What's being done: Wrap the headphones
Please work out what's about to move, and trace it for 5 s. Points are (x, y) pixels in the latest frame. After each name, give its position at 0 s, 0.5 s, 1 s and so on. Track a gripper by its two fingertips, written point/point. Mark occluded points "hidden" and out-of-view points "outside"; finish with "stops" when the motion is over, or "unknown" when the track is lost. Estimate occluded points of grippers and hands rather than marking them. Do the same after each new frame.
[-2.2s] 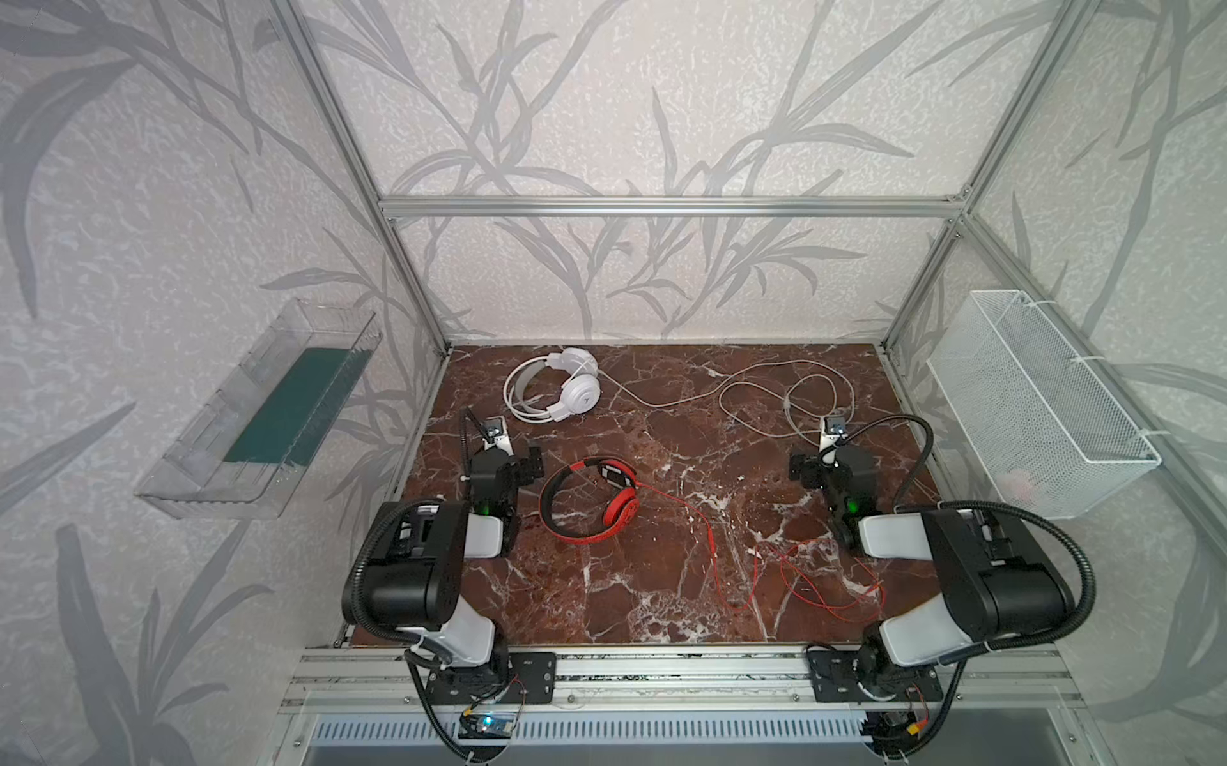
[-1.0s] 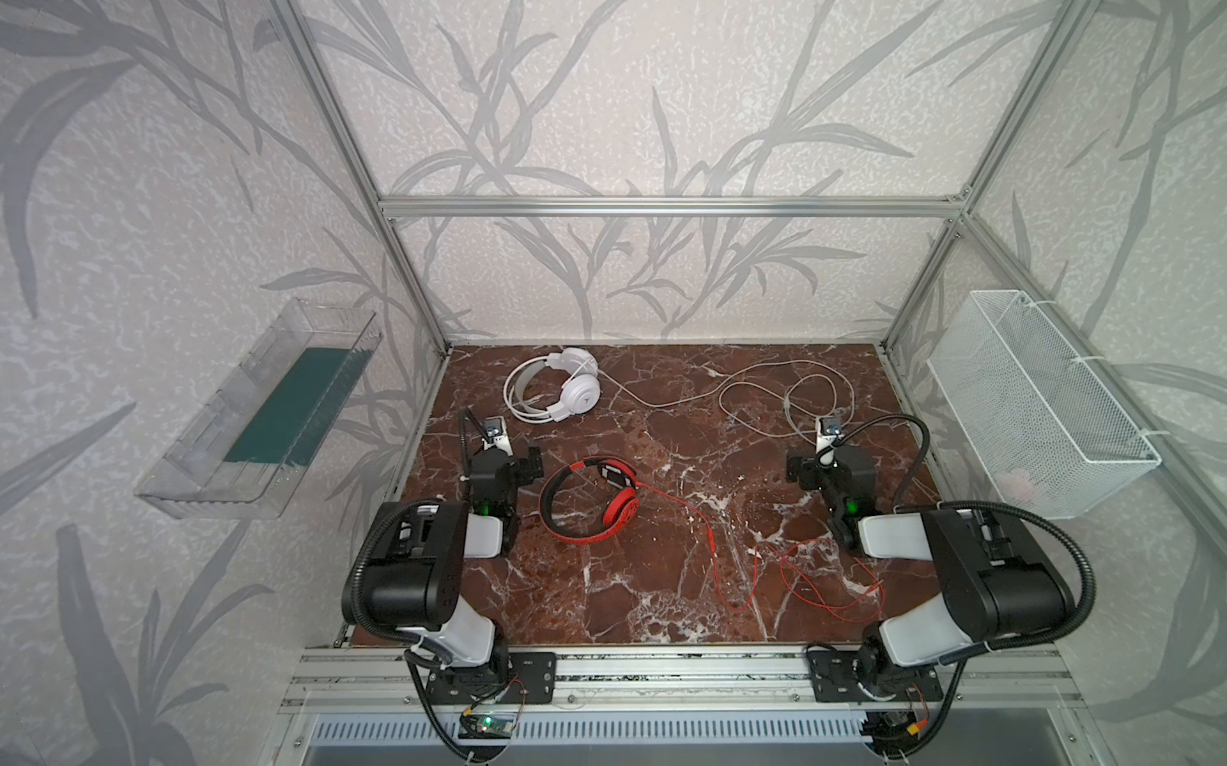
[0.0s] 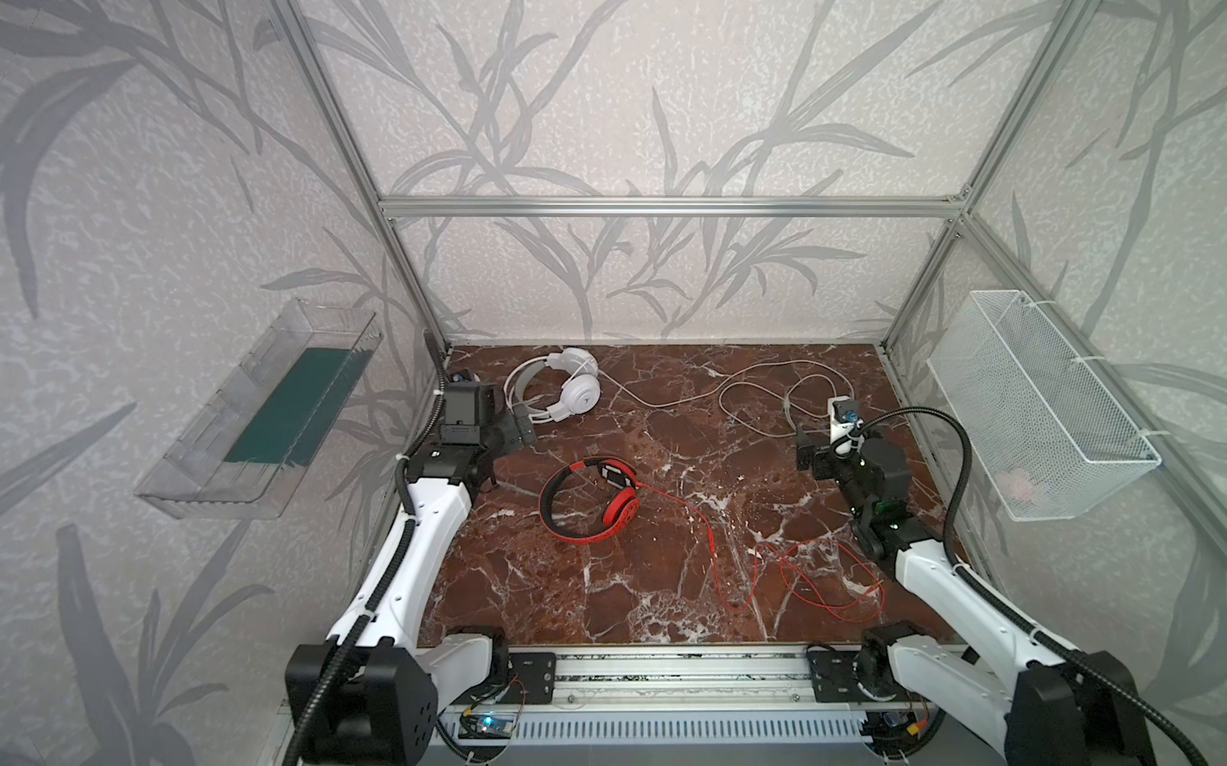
red and black headphones: (591, 500) (591, 500) (591, 500) (591, 499) (603, 488) (609, 484) (609, 491) (610, 496) (612, 498) (616, 471) (621, 432)
robot's left gripper: (477, 436)/(525, 418) (525, 520)/(569, 505) (541, 537)/(576, 525) (547, 535)/(567, 528) (558, 506)/(568, 502) (563, 483)/(569, 481) (563, 516)/(572, 513) (562, 516)/(580, 510) (566, 515)/(567, 514) (575, 466)/(576, 466) (573, 448)/(574, 447)
robot's right gripper: (799, 428)/(849, 419) (783, 434)/(830, 420) (772, 445)/(817, 428) (770, 449)/(813, 430) (763, 450)/(805, 430) (753, 453)/(793, 430) (754, 456)/(793, 434) (755, 458)/(794, 436) (751, 461)/(790, 436) (742, 464)/(777, 436) (729, 469)/(761, 443)

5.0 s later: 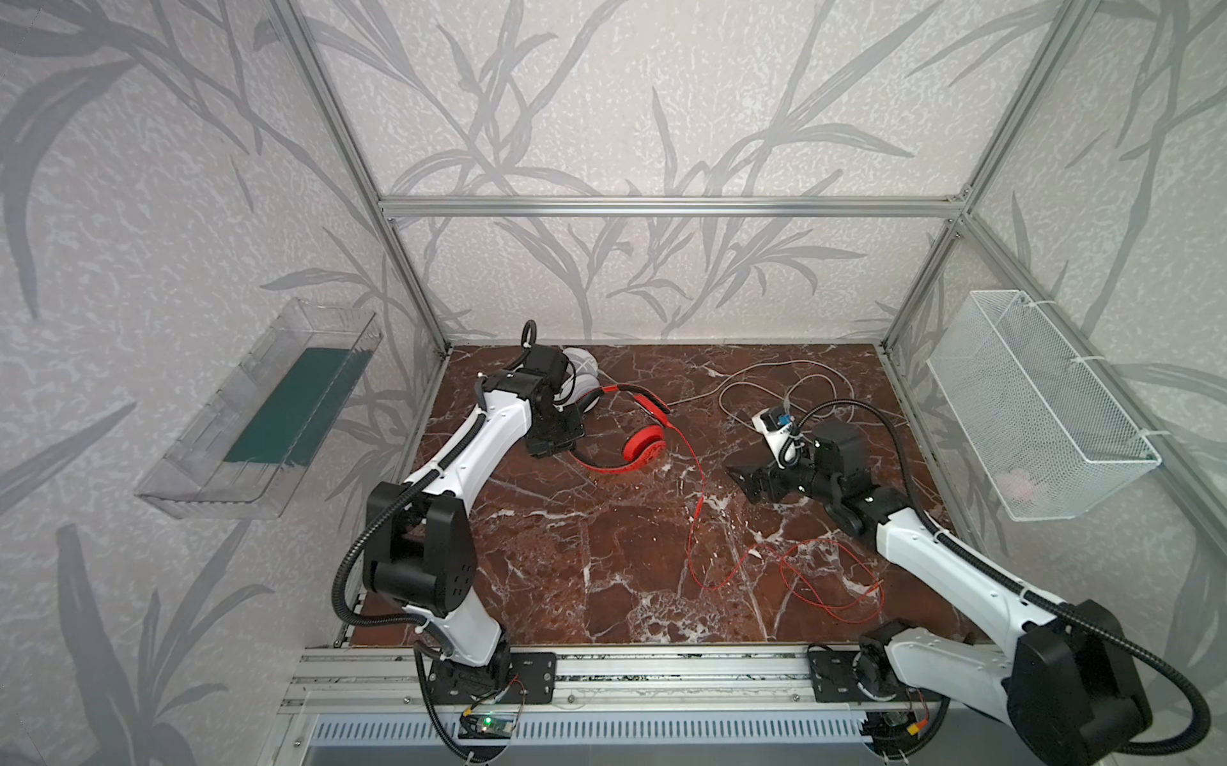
red and black headphones: (621, 429) (616, 400) (613, 380) (609, 375) (604, 376) (602, 377) (600, 379) (600, 384) (603, 384) (610, 386) (624, 401)
red headphone cable: (767, 552) (764, 542) (763, 533) (763, 530) (763, 530) (763, 530) (763, 530) (763, 532) (756, 531) (742, 532) (717, 533)
robot's left gripper: (573, 445)/(574, 445) (573, 419)/(574, 418) (569, 402)/(570, 402) (565, 396)/(565, 395) (559, 398)/(560, 397) (558, 399)/(558, 398) (557, 400)/(557, 400) (557, 404)/(557, 404) (557, 405)/(558, 404) (568, 407)/(569, 406) (579, 421)/(580, 420)
robot's right gripper: (727, 469)/(760, 443) (700, 485)/(732, 462) (691, 504)/(723, 482) (696, 503)/(728, 480) (697, 495)/(725, 463) (725, 521)/(740, 478) (737, 519)/(747, 482) (742, 517)/(744, 506) (733, 521)/(733, 520) (690, 521)/(690, 520) (667, 498)/(667, 498)

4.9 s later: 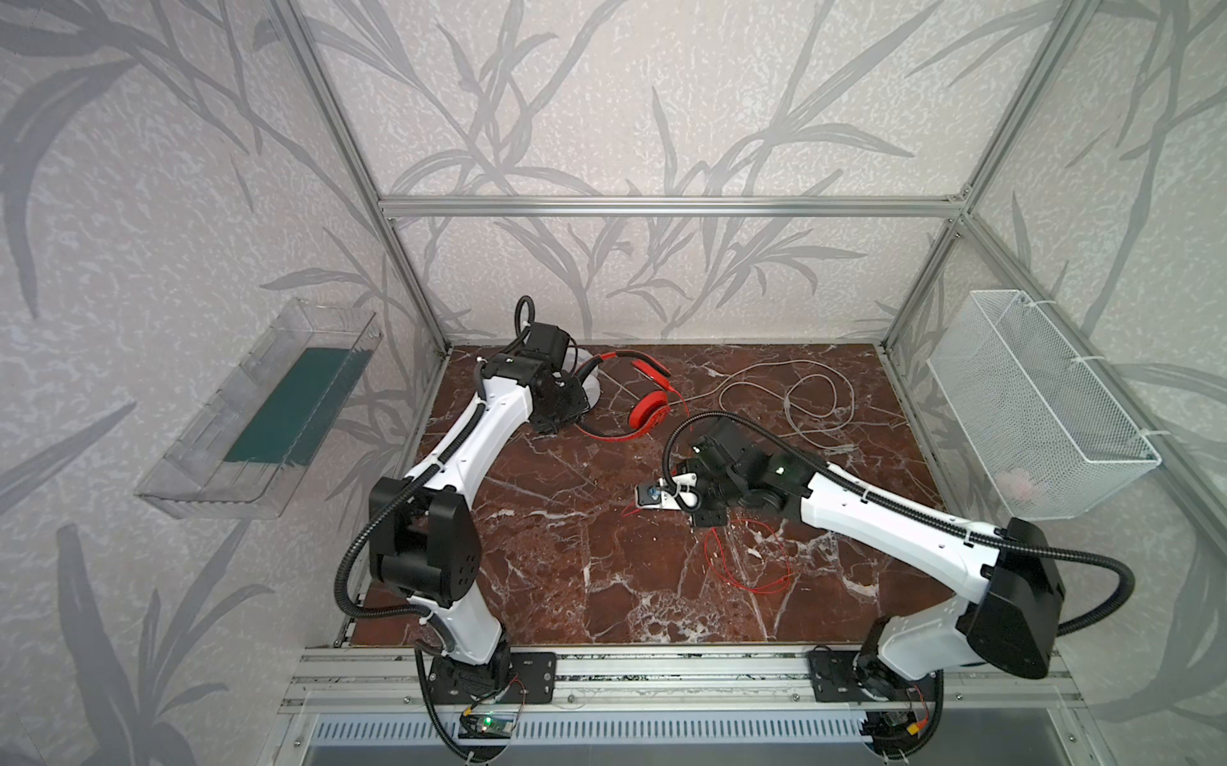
red and black headphones: (623, 394) (627, 419) (630, 434) (637, 446) (644, 450) (652, 452) (654, 450) (658, 443) (663, 435) (665, 424) (663, 416)
red headphone cable: (723, 536) (702, 525) (700, 518) (698, 508) (688, 500) (675, 492) (678, 485) (682, 478) (686, 471) (688, 465) (690, 461)
robot's left gripper: (579, 416)/(579, 416) (580, 433)/(581, 433) (586, 436)/(587, 436) (591, 441)/(592, 441) (601, 443)/(602, 443) (607, 445)/(607, 445) (611, 438)/(612, 438) (616, 437)/(617, 438) (620, 431)/(621, 431) (624, 424)/(625, 424) (623, 418)/(623, 418)
robot's right gripper: (667, 503)/(667, 502) (667, 471)/(667, 471) (672, 450)/(672, 450) (673, 427)/(673, 427) (681, 408)/(681, 408) (688, 401)/(688, 401) (698, 390)/(699, 389) (713, 385)/(713, 385) (712, 397)/(712, 396) (700, 410)/(706, 408) (691, 426)/(706, 425)

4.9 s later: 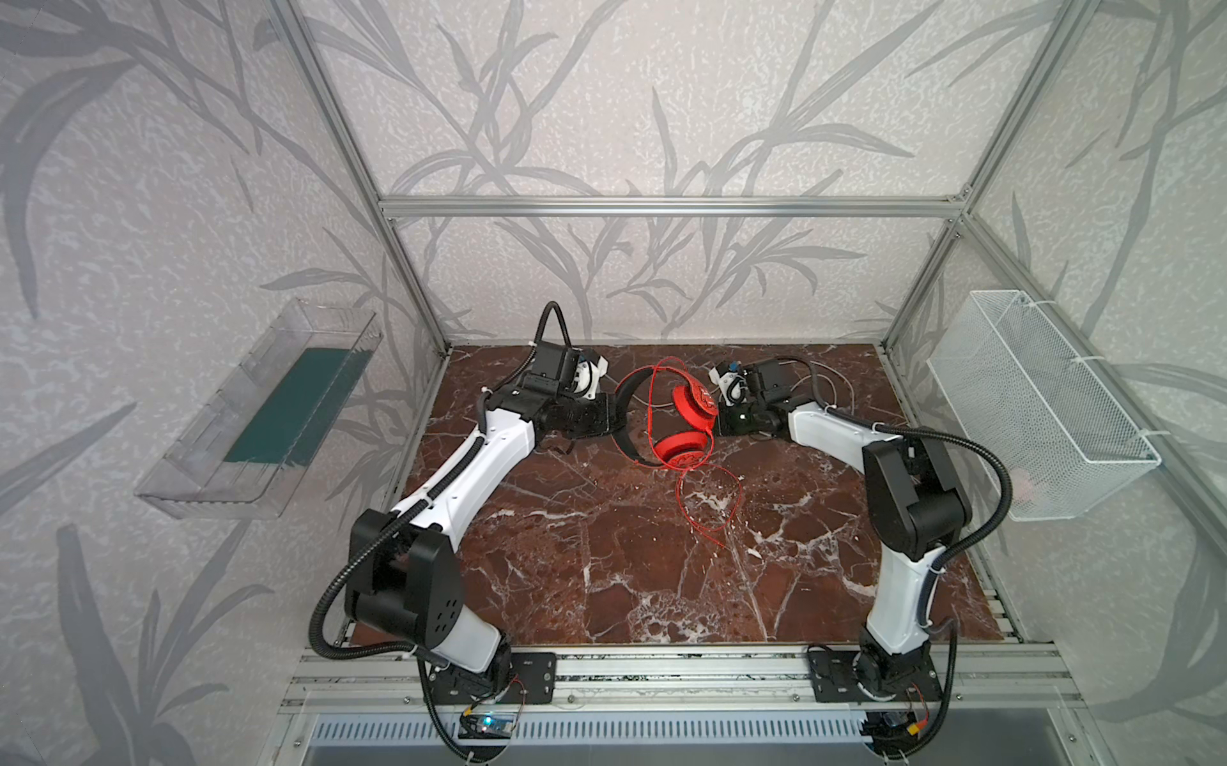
red and black headphones: (663, 417) (661, 403) (659, 384) (649, 368) (640, 352) (638, 343) (637, 343) (630, 343) (630, 350) (636, 365) (641, 373)
red headphone cable: (690, 462) (690, 457) (686, 446) (678, 436) (672, 426) (667, 421) (668, 420) (670, 417) (671, 420) (671, 430) (672, 435)
robot's left gripper: (623, 419)/(624, 419) (621, 407)/(621, 407) (618, 390)/(619, 390) (609, 378)/(610, 378) (602, 365)/(602, 365) (601, 356)/(602, 355) (599, 353)/(599, 353) (589, 355)/(590, 355) (587, 362)/(588, 361) (588, 377)/(589, 376) (594, 385)/(595, 385)
robot's right gripper: (692, 423)/(706, 422) (687, 452)/(706, 455) (667, 455)/(685, 455) (657, 460)/(671, 460) (654, 478)/(665, 476) (653, 488)/(660, 487) (663, 496)/(663, 496) (673, 491)/(673, 490) (690, 505)/(690, 504) stops

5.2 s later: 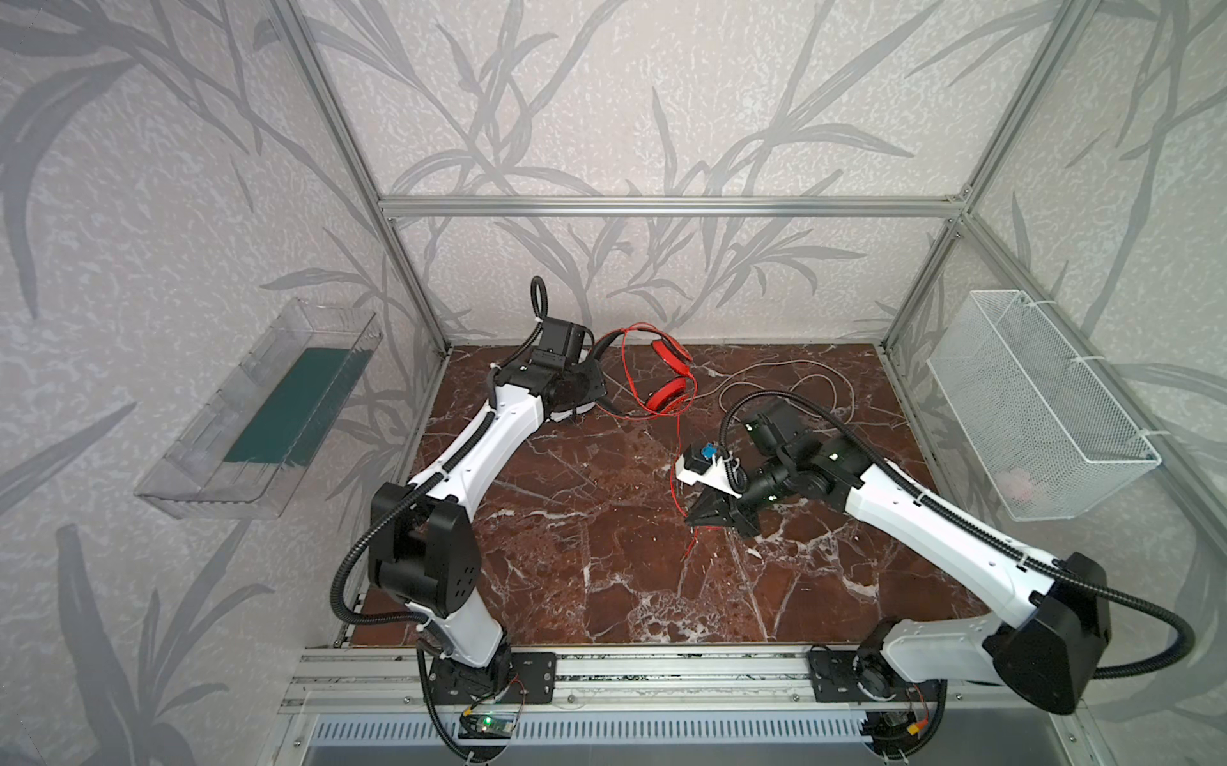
red and black headphones: (642, 373) (646, 365) (650, 354) (641, 343) (646, 367) (646, 396) (642, 417) (647, 432) (656, 440) (664, 439) (671, 435)
robot's left gripper: (596, 386)/(597, 386) (603, 385)/(604, 384) (611, 376)/(611, 376) (606, 368)/(607, 368) (600, 385)/(601, 385) (596, 397)/(596, 397) (597, 412)/(598, 412) (608, 423)/(609, 423) (615, 424)/(615, 425) (622, 424)/(623, 424) (629, 422)/(630, 422)
robot's right gripper: (686, 522)/(686, 522) (684, 548)/(684, 547) (684, 562)/(684, 562) (683, 554)/(683, 553) (675, 554)/(675, 554) (681, 523)/(681, 523) (681, 484)/(681, 484) (693, 432)/(693, 432) (695, 411)/(695, 411) (696, 400)/(696, 400) (689, 392)/(690, 391)

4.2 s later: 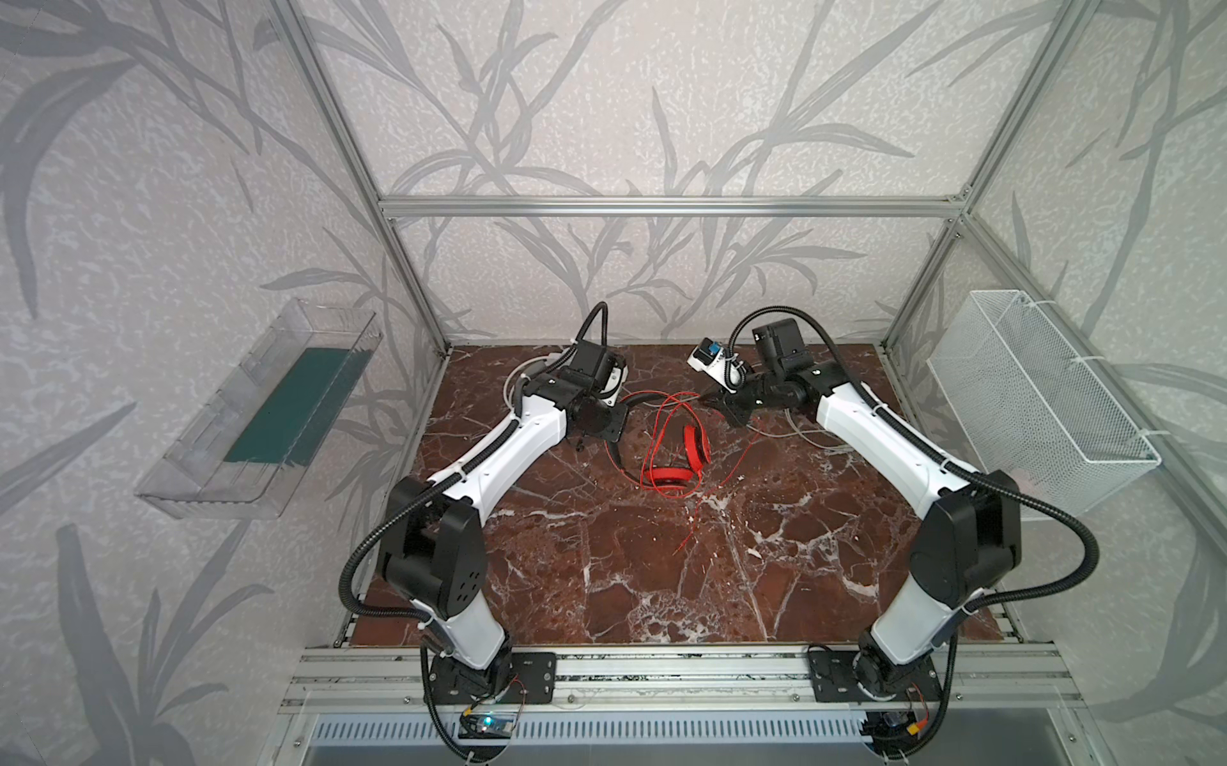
red and black headphones: (660, 442) (667, 438) (674, 433) (675, 426) (672, 417) (668, 410) (665, 408) (663, 402) stops
red headphone cable: (677, 450) (682, 448) (686, 447) (687, 444) (684, 441) (681, 437) (675, 431) (671, 425) stops
robot's right gripper: (698, 401)/(698, 401) (692, 397)/(692, 397) (691, 397)/(695, 395) (697, 411)/(705, 407) (711, 441)/(725, 440) (716, 462)/(735, 457) (694, 533)/(701, 502) (675, 547)/(670, 515) (657, 533)/(649, 508) (651, 523)/(644, 503) (650, 521)/(649, 518)

